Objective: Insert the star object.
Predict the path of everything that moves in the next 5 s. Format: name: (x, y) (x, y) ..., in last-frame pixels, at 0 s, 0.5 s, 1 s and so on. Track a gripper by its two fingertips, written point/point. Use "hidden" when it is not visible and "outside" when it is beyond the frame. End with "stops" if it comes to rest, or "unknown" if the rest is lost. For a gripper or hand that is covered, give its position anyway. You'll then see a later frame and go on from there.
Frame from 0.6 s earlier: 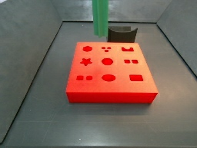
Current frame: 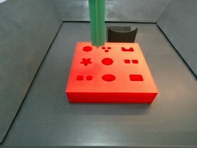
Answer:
green star peg: (98, 19) (97, 21) (96, 24) (95, 27) (91, 31) (88, 34) (84, 35) (85, 36) (85, 36) (85, 37) (87, 44)
robot gripper: outside outside outside (87, 18)/(103, 15) (84, 22)/(100, 20) (79, 26)/(96, 23) (76, 27)/(92, 25) (76, 28)/(93, 26) (77, 28)/(93, 26) (77, 29)/(94, 27) (79, 37)/(95, 35)

